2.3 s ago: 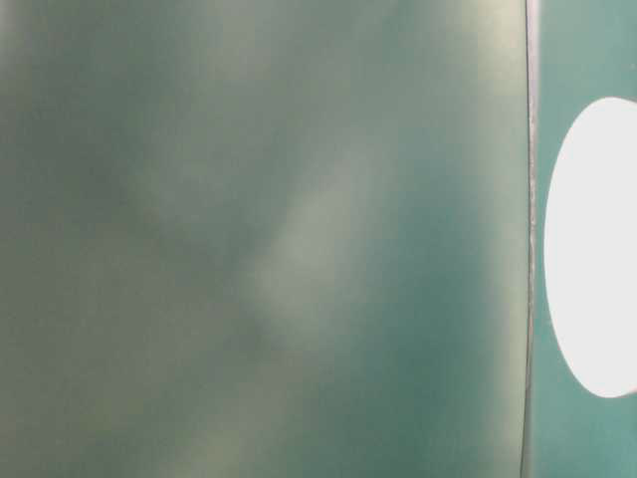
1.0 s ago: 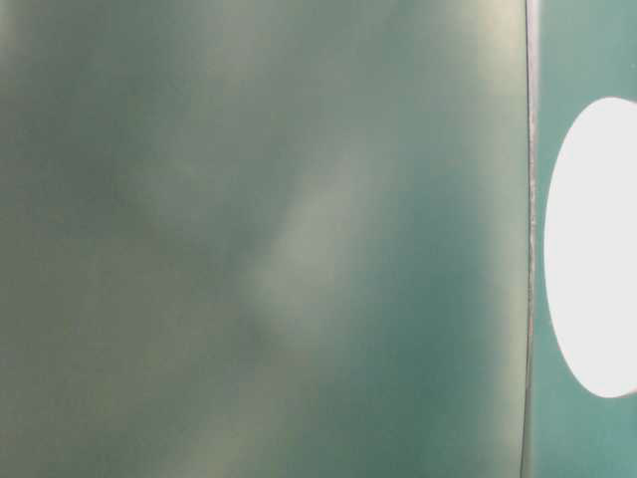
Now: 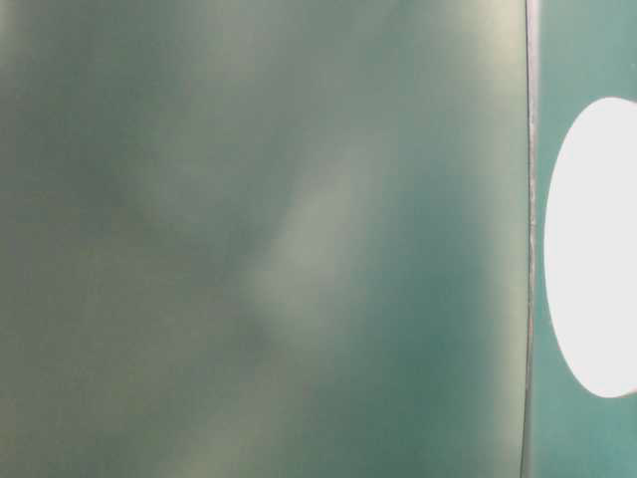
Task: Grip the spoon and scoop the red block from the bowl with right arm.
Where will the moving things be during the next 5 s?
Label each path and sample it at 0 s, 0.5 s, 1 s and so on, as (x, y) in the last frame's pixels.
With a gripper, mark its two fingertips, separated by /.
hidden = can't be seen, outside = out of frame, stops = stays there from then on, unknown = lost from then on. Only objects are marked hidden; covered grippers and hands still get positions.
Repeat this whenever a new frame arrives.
red plastic spoon: hidden hidden hidden (575, 20) (532, 53) (475, 96) (508, 127) (568, 130) (595, 157) (610, 195) (604, 245)
black robot gripper: outside outside outside outside outside (413, 35)/(408, 44) (450, 69)/(446, 78) (507, 82)/(503, 90) (535, 111)/(531, 119) (551, 149)/(547, 157) (549, 194)/(545, 200)

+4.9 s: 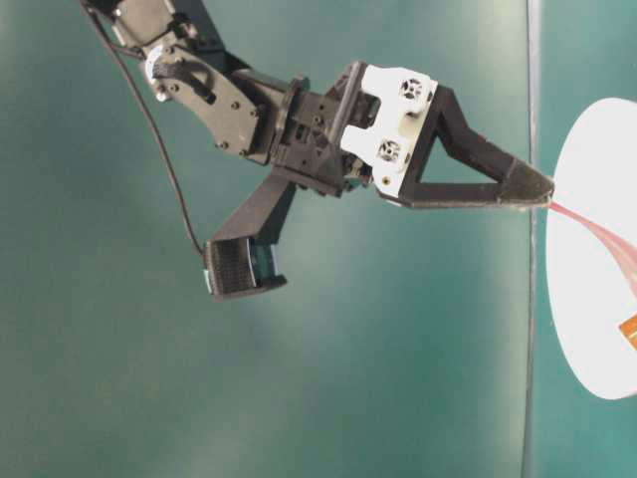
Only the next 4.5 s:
red plastic spoon: (607, 243) (582, 254) (548, 259) (502, 253) (513, 229) (476, 215) (384, 217) (393, 211) (397, 209) (385, 215)
small red-orange block: (635, 332) (614, 336) (579, 334) (521, 323) (523, 296) (480, 286) (382, 292) (393, 287) (397, 284) (384, 290)
black robot gripper: (552, 192)/(548, 199) (527, 202)/(523, 209) (499, 205)/(495, 210) (466, 196)/(461, 202) (487, 165)/(482, 170) (455, 149)/(449, 153) (365, 150)/(358, 155) (372, 143)/(365, 149) (376, 142)/(369, 148) (365, 149)/(358, 154)

